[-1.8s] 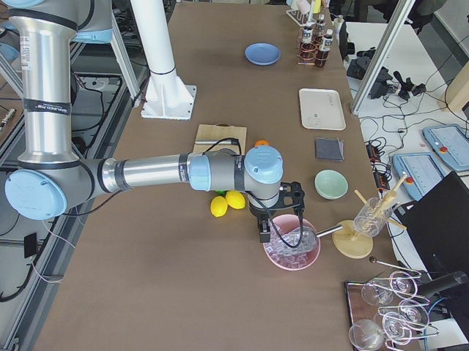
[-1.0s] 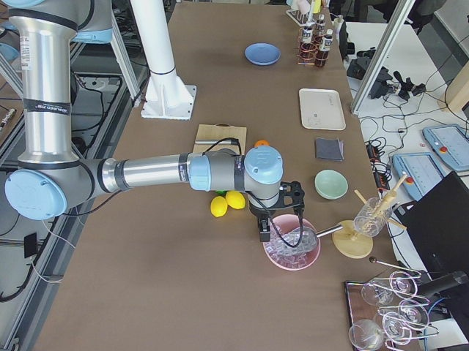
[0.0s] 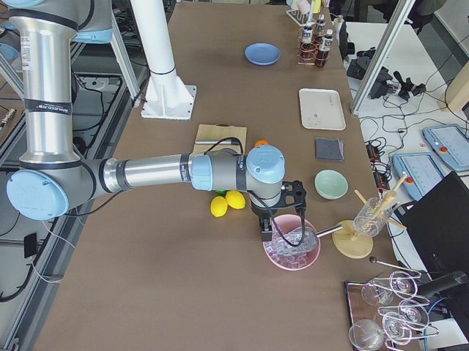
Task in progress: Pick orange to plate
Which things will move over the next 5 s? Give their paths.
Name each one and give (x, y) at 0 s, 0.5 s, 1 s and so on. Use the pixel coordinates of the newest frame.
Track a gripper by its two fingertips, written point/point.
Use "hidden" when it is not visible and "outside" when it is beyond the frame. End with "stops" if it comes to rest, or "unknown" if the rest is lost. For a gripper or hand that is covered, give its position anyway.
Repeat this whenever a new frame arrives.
blue plate: (262, 54) (262, 54) (262, 54) (262, 54) (262, 54) (262, 54) (262, 54) (262, 56) (263, 58) (264, 62) (265, 66)
robot's left gripper: outside outside outside/(268, 1) (272, 14)/(269, 17) (269, 32)/(267, 36) (265, 43)/(264, 47) (263, 48)/(262, 52) (263, 50)/(262, 53) (264, 52)/(264, 52) (269, 42)/(269, 42) (270, 48)/(270, 48)
robot's right gripper: (263, 209)/(266, 236) (265, 207)/(267, 233) (271, 199)/(273, 225) (284, 175)/(286, 198) (286, 158)/(286, 179) (286, 153)/(285, 174) (288, 149)/(287, 169) (288, 148)/(288, 168) (289, 148)/(288, 167) (290, 145)/(290, 164) (288, 137)/(288, 156)

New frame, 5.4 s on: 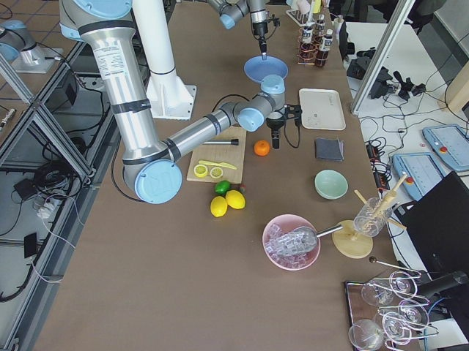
blue plate: (266, 69) (255, 84) (245, 98) (240, 105) stops
orange: (262, 148) (262, 148) (262, 148) (262, 148) (262, 148) (262, 148) (262, 143) (256, 126) (250, 107) (246, 102) (243, 103)
robot's left gripper: (265, 59)/(265, 59) (249, 80)/(249, 80) (239, 93)/(239, 93) (238, 94)/(238, 96) (245, 84)/(245, 89) (248, 82)/(248, 87) (251, 79)/(251, 83) (267, 63)/(265, 70) (277, 48)/(274, 56) (277, 41)/(275, 48) (278, 32)/(275, 39)
robot's right gripper: (278, 131)/(278, 148) (268, 133)/(268, 148) (265, 133)/(265, 148) (266, 135)/(266, 149) (267, 137)/(267, 152) (264, 139)/(264, 153) (264, 137)/(264, 148) (264, 109)/(263, 120) (250, 97)/(249, 107) (243, 98)/(242, 107) (242, 101)/(241, 109)

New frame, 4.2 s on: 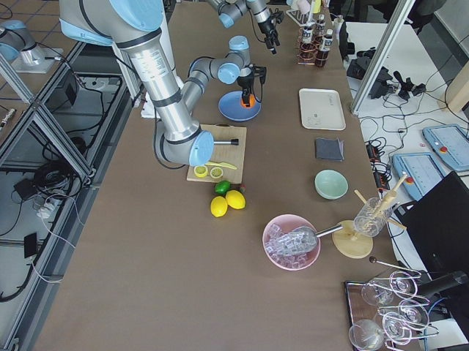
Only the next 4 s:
robot's left gripper: (279, 45)/(276, 52) (277, 39)/(275, 45) (279, 30)/(276, 36) (279, 29)/(276, 35) (276, 24)/(274, 29) (270, 5)/(268, 10) outside outside outside
robot's right gripper: (246, 97)/(245, 106) (243, 98)/(242, 107) (242, 101)/(241, 110) (244, 92)/(243, 104) (253, 81)/(250, 93) (269, 107)/(270, 122) (272, 154)/(278, 173) (260, 201)/(263, 226) (252, 227)/(254, 254)

